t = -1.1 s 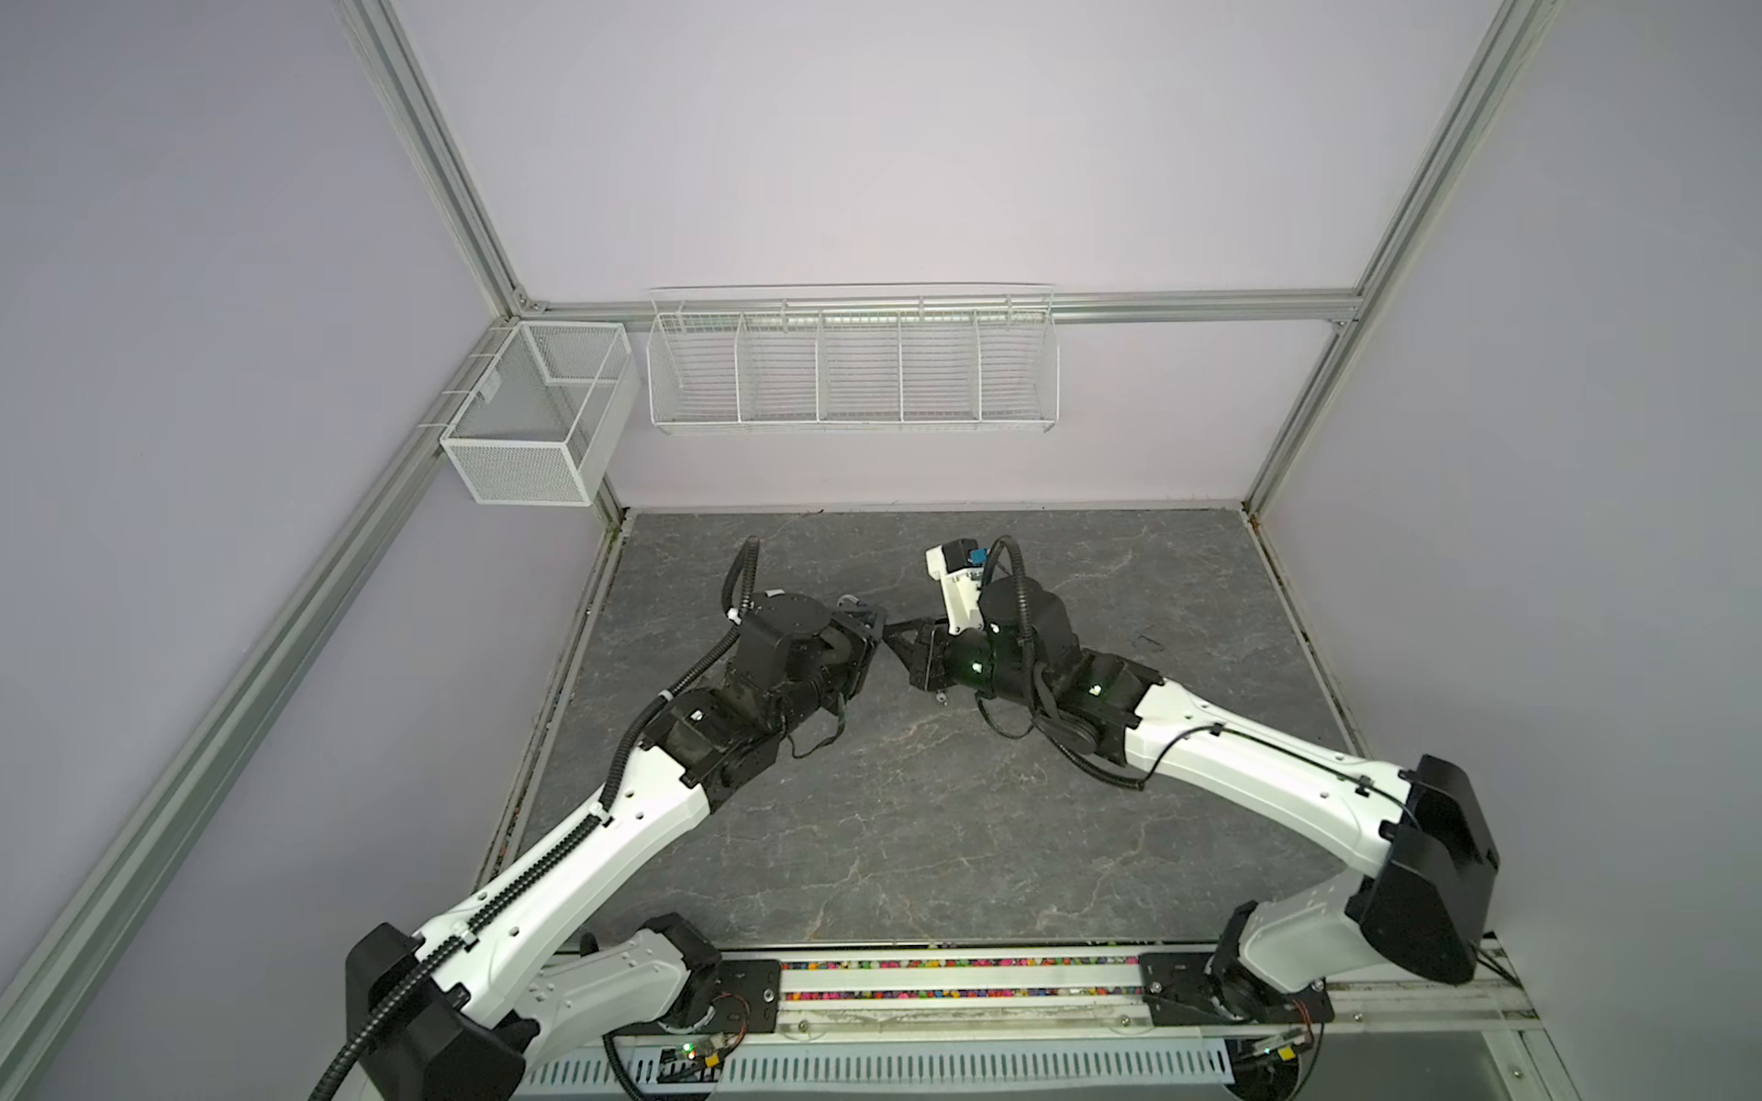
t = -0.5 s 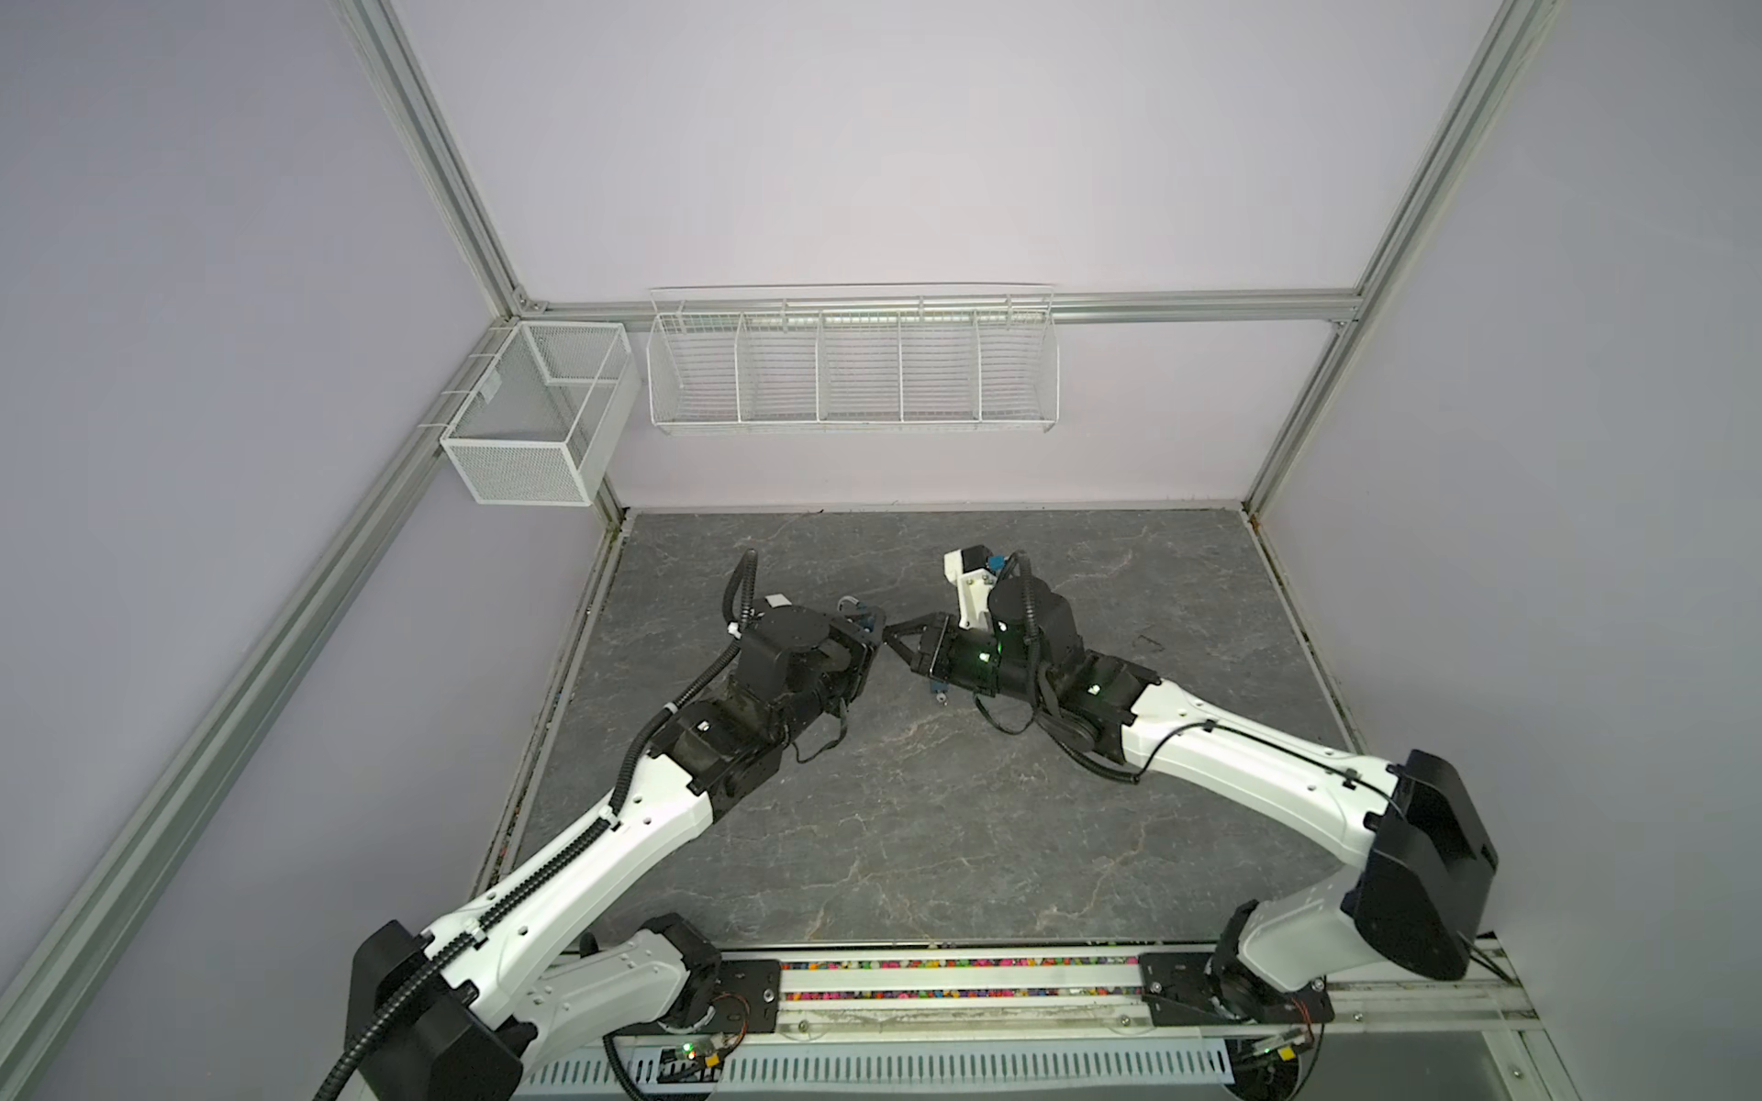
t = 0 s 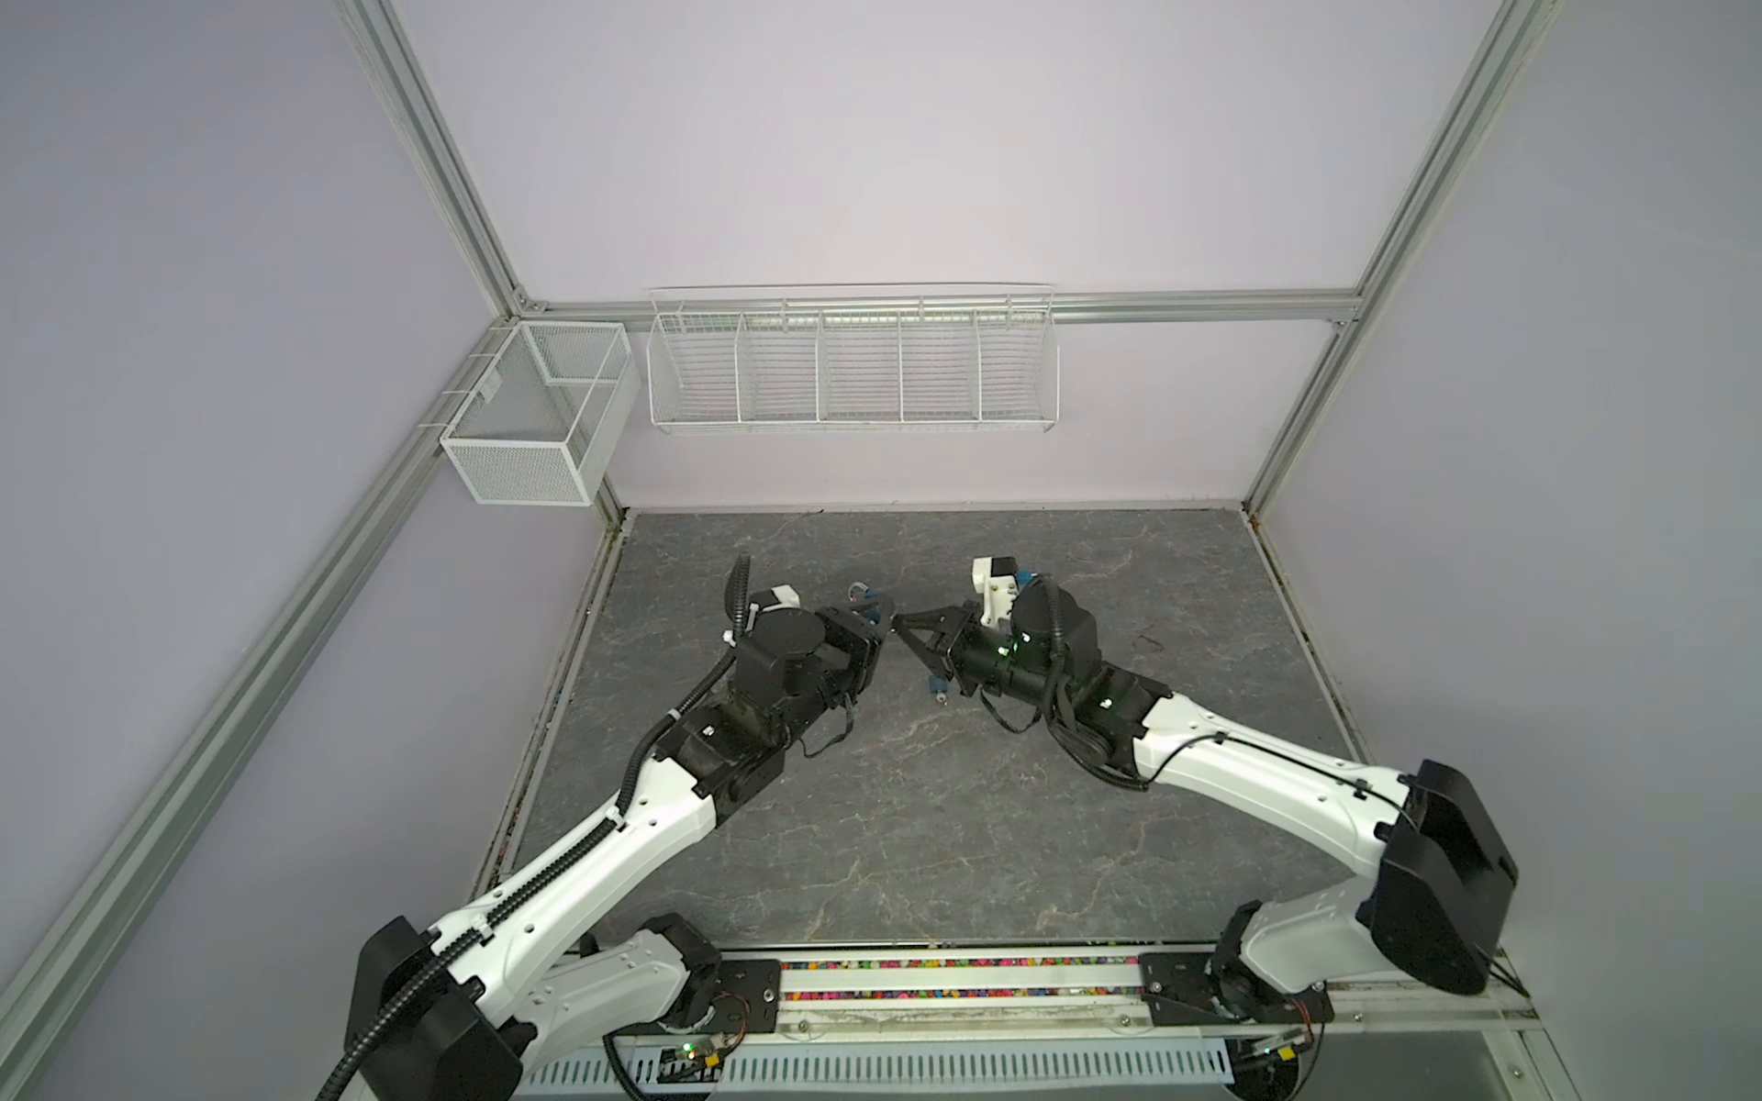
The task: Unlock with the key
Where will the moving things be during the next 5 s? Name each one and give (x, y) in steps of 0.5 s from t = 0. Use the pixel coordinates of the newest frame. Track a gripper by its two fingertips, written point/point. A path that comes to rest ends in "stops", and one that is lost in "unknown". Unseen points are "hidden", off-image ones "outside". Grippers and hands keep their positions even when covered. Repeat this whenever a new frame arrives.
larger blue padlock: (867, 603) (882, 597) (885, 598) (893, 603) (900, 606) (906, 609) (911, 611) (913, 613) (898, 616) (887, 635) (911, 654)
small silver key: (889, 619) (898, 617) (902, 618) (910, 626) (915, 629) (921, 633) (925, 636) (925, 636) (925, 636) hidden hidden
left gripper: (867, 606)/(881, 619) (878, 603)/(892, 614) (880, 603)/(896, 615) (891, 605)/(904, 620) (900, 604)/(909, 622) (909, 604)/(913, 623) (917, 603)/(917, 625) (918, 604)/(917, 626) (898, 613)/(906, 628) (878, 637)/(900, 645) (899, 652)/(919, 669)
right gripper: (892, 619)/(892, 625) (900, 617)/(900, 622) (902, 618)/(902, 624) (912, 626)/(912, 631) (918, 629)/(917, 635) (923, 633)/(921, 638) (928, 636)/(925, 641) (928, 636)/(925, 641) (941, 618)/(940, 626) (941, 606)/(946, 618) (910, 619)/(918, 634)

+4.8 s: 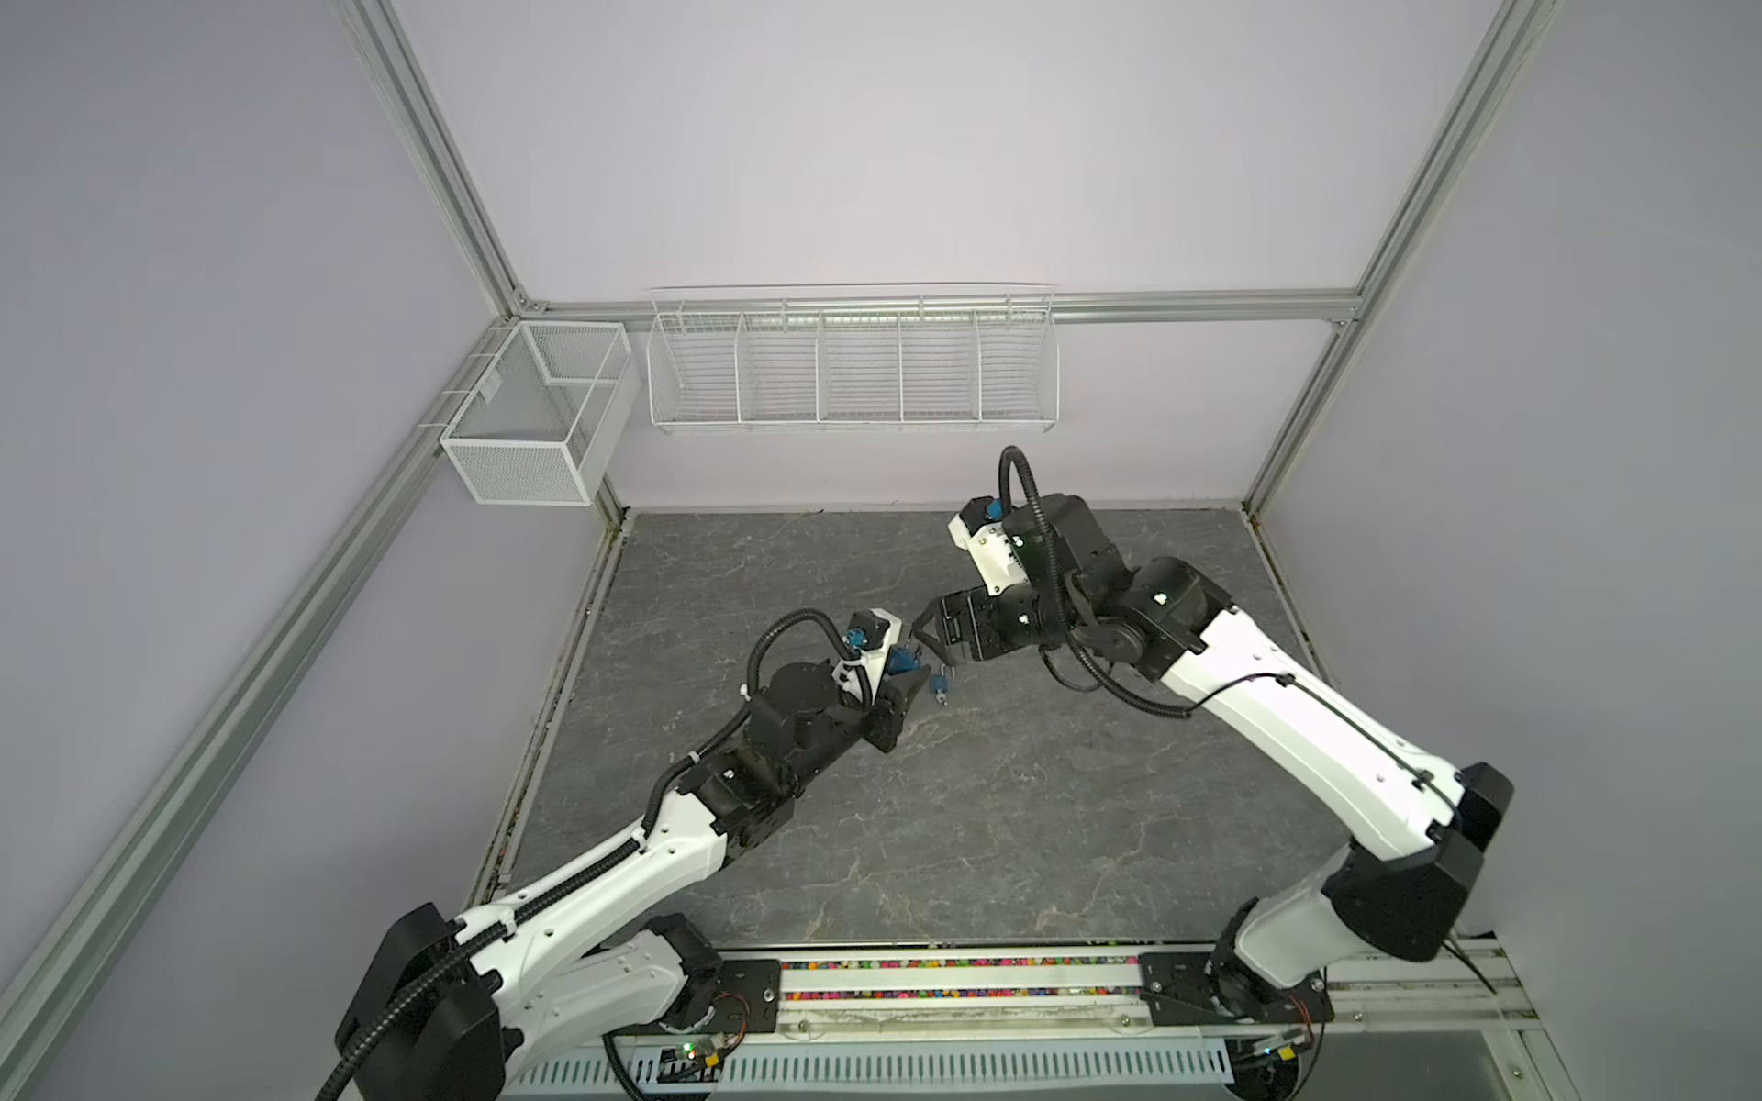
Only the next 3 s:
larger blue padlock: (908, 658) (916, 651) (922, 656) (922, 650) hidden hidden (851, 735)
left gripper: (898, 655)/(917, 672) (901, 651)/(923, 667) (906, 653)/(926, 670) (903, 654)/(923, 670) (877, 691)/(899, 703) (850, 728)/(875, 737) (798, 680)/(824, 684)
right gripper: (911, 628)/(920, 641) (916, 613)/(924, 629) (946, 622)/(957, 638) (963, 635)/(971, 649) (1004, 643)/(1009, 658) (1044, 651)/(1047, 667) (1121, 649)/(1122, 669)

